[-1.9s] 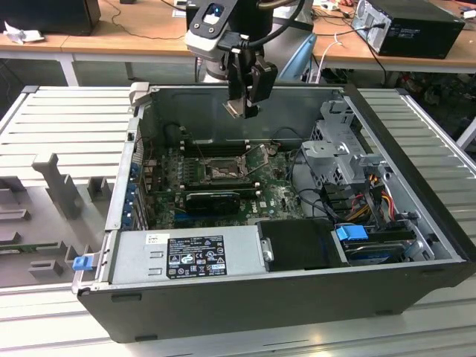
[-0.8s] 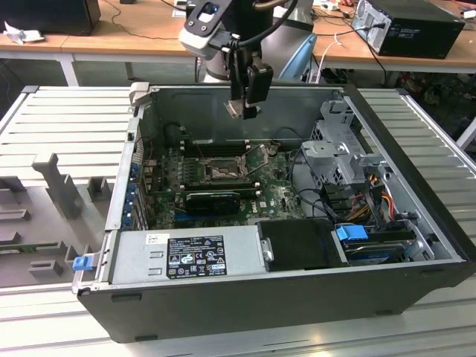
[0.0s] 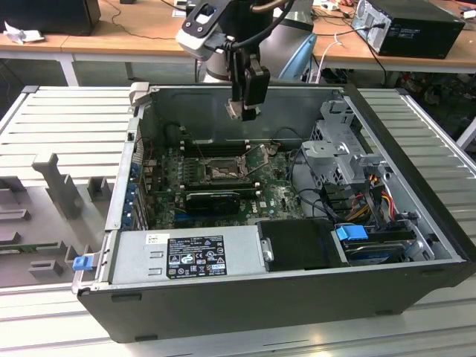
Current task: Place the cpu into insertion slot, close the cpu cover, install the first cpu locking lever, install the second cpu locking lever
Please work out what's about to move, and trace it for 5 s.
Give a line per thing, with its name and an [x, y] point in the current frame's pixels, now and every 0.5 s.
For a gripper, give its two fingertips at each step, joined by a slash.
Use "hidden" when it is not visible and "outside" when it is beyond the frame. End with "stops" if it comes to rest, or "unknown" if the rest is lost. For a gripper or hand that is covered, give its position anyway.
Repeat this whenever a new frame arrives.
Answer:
silver cpu chip: [242, 109] [242, 111] [242, 112] [242, 113] [242, 115] [242, 116] [242, 117] [242, 118] [242, 121] [242, 123] [242, 125]
gripper: [248, 121]/[239, 105] [247, 122]/[239, 107] [247, 124]/[239, 108] [247, 125]/[239, 109] [247, 126]/[239, 110] [246, 128]/[239, 112] [246, 129]/[239, 113] [246, 130]/[239, 114] [246, 131]/[239, 115] [245, 134]/[239, 118] [245, 136]/[239, 120]

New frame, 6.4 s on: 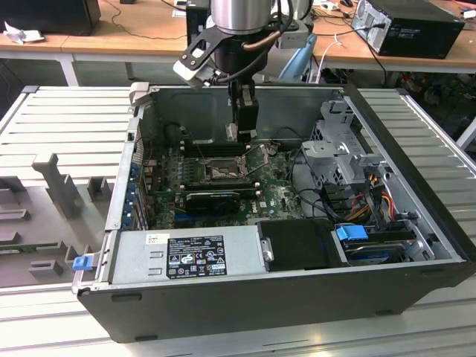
silver cpu chip: [241, 132] [241, 133] [240, 135] [239, 137] [238, 139] [238, 140] [237, 141] [236, 144] [236, 146] [236, 147] [234, 151]
gripper: [243, 143]/[240, 126] [243, 145]/[239, 128] [242, 146]/[238, 130] [241, 148]/[238, 132] [240, 150]/[237, 134] [239, 152]/[237, 135] [239, 153]/[236, 137] [238, 155]/[236, 139] [238, 157]/[235, 140] [237, 158]/[235, 142] [236, 162]/[234, 145]

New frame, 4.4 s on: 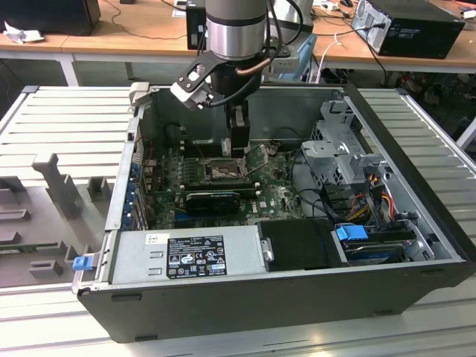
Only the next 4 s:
silver cpu chip: [236, 147] [235, 150] [234, 153] [234, 155] [233, 157] [232, 159] [232, 160] stops
gripper: [237, 158]/[235, 141] [237, 161]/[234, 145] [235, 165]/[232, 149] [234, 167]/[232, 151] [234, 169]/[231, 152] [233, 170]/[231, 154] [233, 171]/[231, 155] [233, 173]/[230, 157] [232, 175]/[230, 159]

